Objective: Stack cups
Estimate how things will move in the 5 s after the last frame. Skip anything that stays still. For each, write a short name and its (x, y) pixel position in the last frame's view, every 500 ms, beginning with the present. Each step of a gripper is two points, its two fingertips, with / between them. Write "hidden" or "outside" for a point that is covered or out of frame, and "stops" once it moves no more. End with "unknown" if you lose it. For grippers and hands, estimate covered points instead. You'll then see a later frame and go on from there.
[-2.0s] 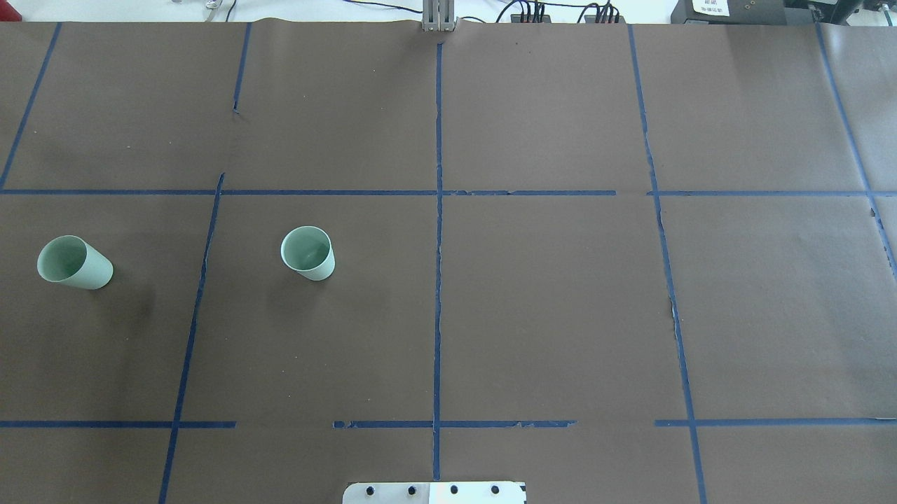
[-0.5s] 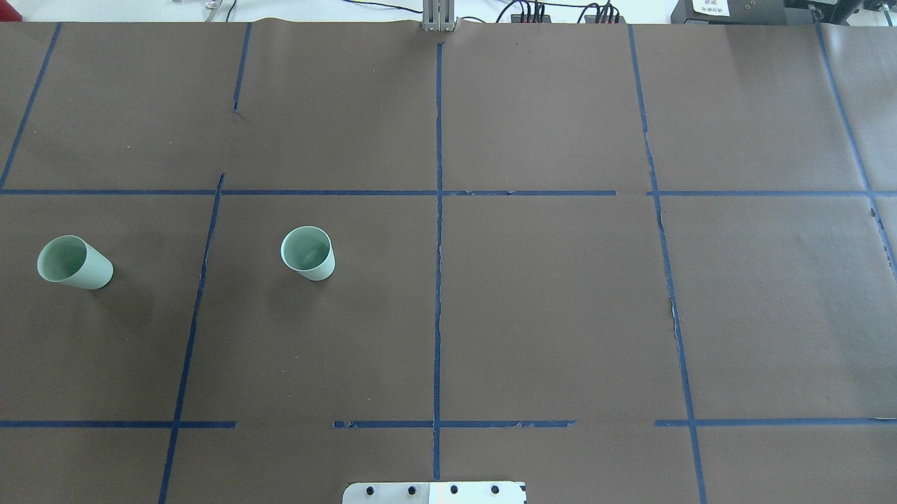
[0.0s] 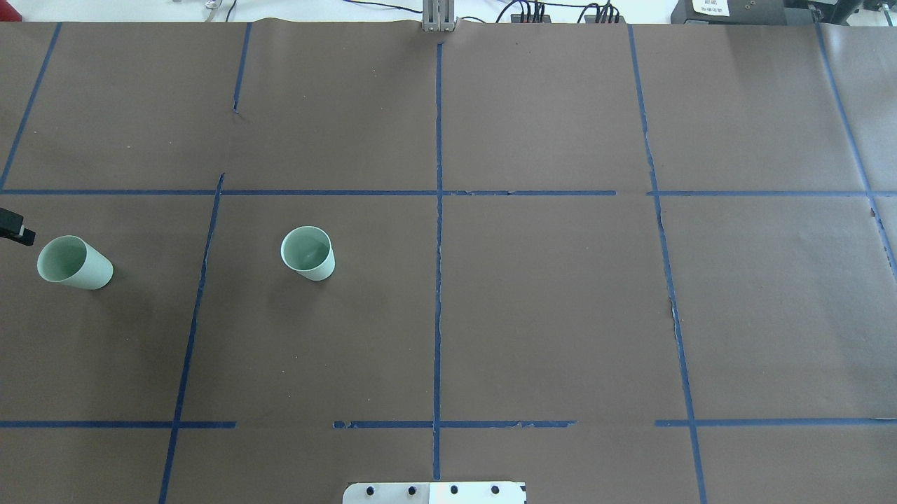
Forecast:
pale green cup: (76, 263) (76, 263) (76, 263) (79, 261) (79, 244) (69, 201) (128, 183) (211, 202) (263, 215) (278, 219) (292, 226)
robot's left gripper: outside/(34, 240) (18, 258)/(67, 256) (36, 265)/(83, 264) (64, 262)/(78, 263) (69, 251)/(71, 251) (46, 207)/(48, 207) (91, 166)/(93, 166) (201, 208)/(203, 208) (248, 220)/(249, 219) (266, 227)/(268, 227) (274, 231)/(276, 230)

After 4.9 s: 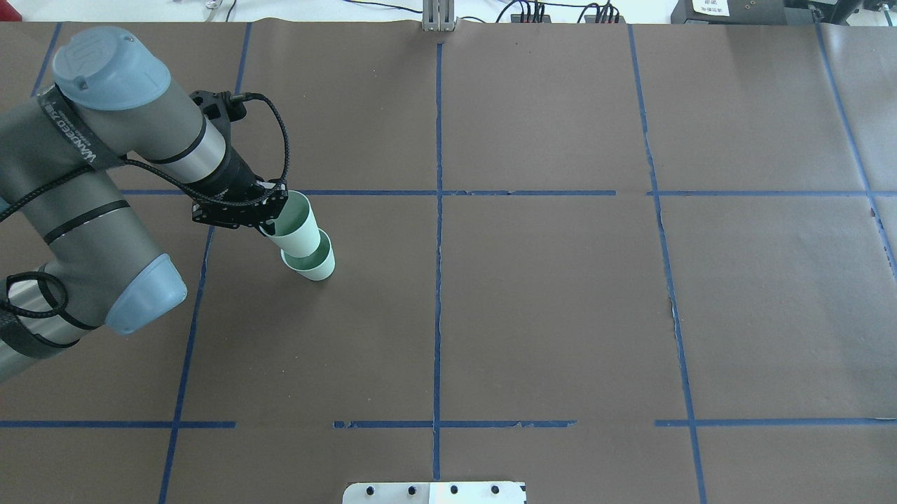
pale green cup: (290, 224) (296, 231) (303, 243) stops
robot's left gripper: (272, 230)/(274, 229) (276, 234)/(279, 233) (254, 232)/(295, 223) (187, 172)/(245, 159) (16, 103)/(81, 106) outside outside outside outside stops

